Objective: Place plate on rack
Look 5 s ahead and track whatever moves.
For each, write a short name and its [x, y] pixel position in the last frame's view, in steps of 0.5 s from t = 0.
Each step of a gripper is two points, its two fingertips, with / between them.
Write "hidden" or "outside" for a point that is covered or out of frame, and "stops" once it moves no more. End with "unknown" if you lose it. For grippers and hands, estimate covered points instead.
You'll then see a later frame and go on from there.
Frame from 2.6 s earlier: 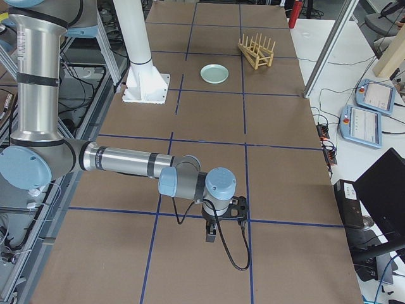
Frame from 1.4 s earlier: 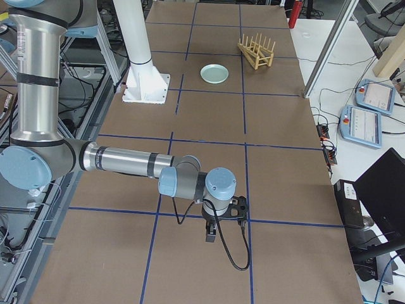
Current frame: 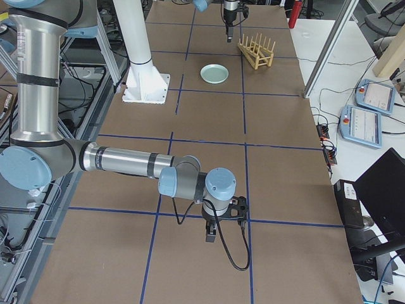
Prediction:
pale green plate: [215, 73] [215, 73] [215, 73] [215, 73] [215, 73] [214, 73] [213, 73] [213, 73] [211, 69] [218, 54] [231, 33]
robot's left gripper: [226, 37]/[228, 45] [217, 56]/[220, 64] [214, 70]/[216, 80] [211, 77]/[213, 85] [212, 79]/[213, 86] [212, 81]/[213, 87] [212, 82]/[213, 87] [213, 84]/[213, 86] [212, 81]/[212, 81] [212, 64]/[212, 65] [230, 38]/[230, 38]

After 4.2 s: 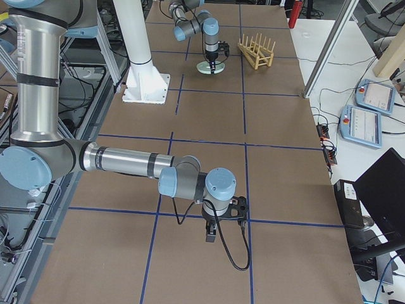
pale green plate: [211, 67] [223, 46] [235, 25] [245, 9] [249, 9] [252, 8] [255, 10] [258, 14] [260, 17] [264, 21] [267, 24]
robot's left gripper: [211, 75]/[211, 75] [217, 56]/[217, 56] [236, 28]/[236, 28] [248, 6]/[248, 6] [251, 1]/[252, 1] [256, 3]/[256, 3] outside [259, 0]/[259, 0] [261, 6]/[261, 6] [264, 12]/[264, 12] [268, 15]/[268, 15]

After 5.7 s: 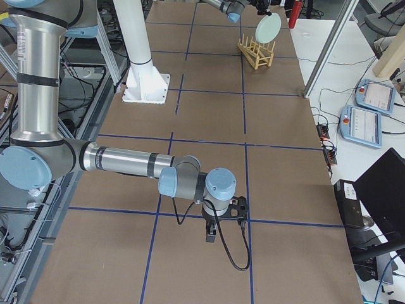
pale green plate: [268, 29] [267, 32] [266, 36] [265, 38] [266, 38] [265, 42] stops
robot's left gripper: [269, 19]/[269, 19] [268, 23]/[268, 23] [266, 28]/[266, 28] [266, 30]/[266, 29] [266, 30]/[266, 29] [265, 32]/[268, 25] [264, 32]/[268, 22] [263, 28]/[264, 22] [258, 14]/[257, 13] [251, 1]/[247, 5] outside/[242, 1]

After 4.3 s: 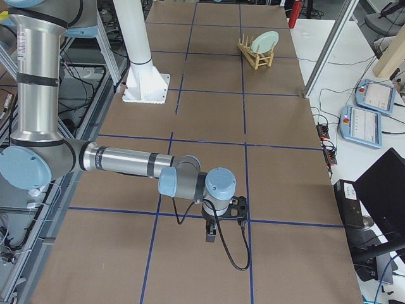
robot's left gripper: [254, 4]/[250, 7] outside/[243, 2] outside/[243, 0] outside/[240, 3] [231, 0]/[230, 5] outside outside outside stops

